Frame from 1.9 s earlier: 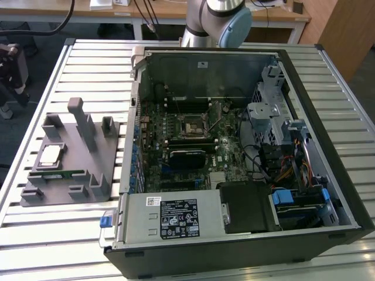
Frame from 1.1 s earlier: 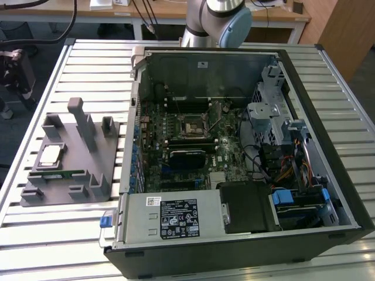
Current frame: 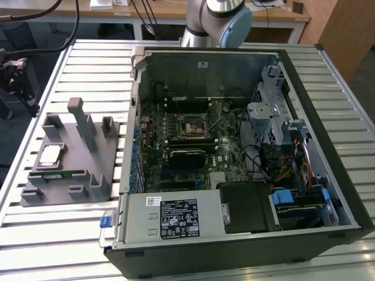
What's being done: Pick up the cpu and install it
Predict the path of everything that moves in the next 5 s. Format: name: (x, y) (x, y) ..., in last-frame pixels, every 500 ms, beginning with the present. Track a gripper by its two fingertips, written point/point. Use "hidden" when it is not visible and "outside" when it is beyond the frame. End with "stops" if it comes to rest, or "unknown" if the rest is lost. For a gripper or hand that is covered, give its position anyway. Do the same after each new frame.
black two-finger gripper: (7, 118)/(35, 117) (8, 119)/(36, 118) (8, 121)/(37, 120) (9, 123)/(38, 122) (10, 124)/(39, 123) (11, 126)/(40, 124) (13, 128)/(41, 126) (14, 130)/(42, 128) (15, 131)/(44, 130) (17, 133)/(44, 131) (18, 135)/(46, 133)

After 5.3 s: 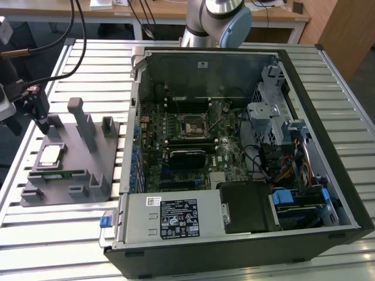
black two-finger gripper: (19, 136)/(46, 135) (20, 138)/(48, 137) (22, 141)/(49, 140) (24, 144)/(51, 143) (26, 147)/(53, 146) (29, 150)/(55, 149) (31, 152)/(57, 150) (33, 153)/(59, 152) (35, 155)/(60, 154) stops

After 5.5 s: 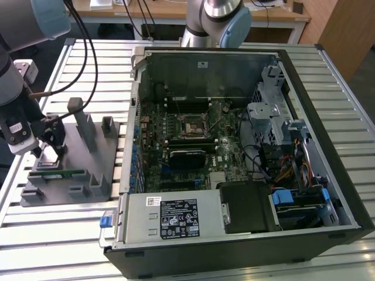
silver CPU chip: (50, 155) (50, 155) (50, 155) (50, 155) (50, 154) (49, 151) (46, 147) (43, 143) (40, 138) (37, 134) (37, 134)
black two-finger gripper: (39, 157)/(62, 156) (40, 158)/(61, 156) (40, 158)/(60, 156) (40, 158)/(60, 156) (40, 157)/(60, 155) (39, 155)/(59, 153) (36, 151)/(56, 149) (33, 147)/(53, 145) (29, 143)/(51, 141) (26, 139)/(48, 138) (26, 139)/(48, 138)

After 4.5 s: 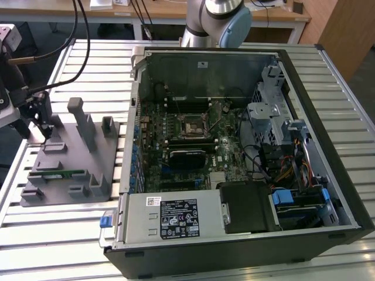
silver CPU chip: (37, 134) (37, 134) (37, 133) (35, 131) (33, 128) (31, 125) (29, 123) (27, 120) (25, 117) (22, 114) (20, 111)
black two-finger gripper: (26, 139)/(48, 138) (26, 139)/(48, 138) (26, 137)/(47, 136) (24, 135)/(46, 134) (22, 133)/(44, 131) (19, 130)/(42, 128) (17, 127)/(40, 126) (15, 125)/(38, 123) (13, 122)/(36, 120) (10, 119)/(34, 117) (8, 116)/(32, 114)

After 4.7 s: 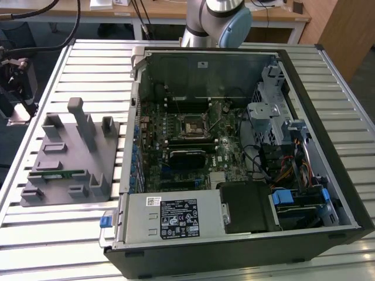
silver CPU chip: (21, 113) (19, 110) (17, 106) (14, 101) (11, 94) (7, 87) (4, 80) (6, 78) (8, 76) (10, 75) (13, 73)
black two-finger gripper: (9, 118)/(33, 116) (7, 114)/(31, 113) (5, 110)/(29, 109) (2, 106)/(26, 104) (1, 99)/(23, 97) (1, 92)/(20, 90) (0, 84)/(16, 83) (0, 82)/(19, 81) (0, 81)/(21, 79) (0, 79)/(23, 77) (2, 77)/(27, 75)

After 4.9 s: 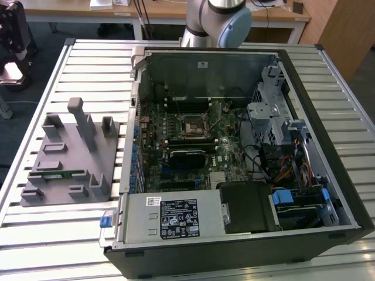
silver CPU chip: (11, 73) (21, 73) (30, 73) (39, 73) (47, 73) (55, 73) (63, 73) (71, 73) (78, 73) (85, 73) (93, 73)
black two-finger gripper: (0, 77)/(25, 76) (9, 77)/(34, 75) (18, 77)/(43, 75) (26, 76)/(52, 75) (35, 76)/(60, 75) (43, 76)/(68, 75) (51, 76)/(76, 75) (59, 75)/(84, 75) (67, 75)/(91, 75) (74, 75)/(98, 75) (82, 75)/(106, 75)

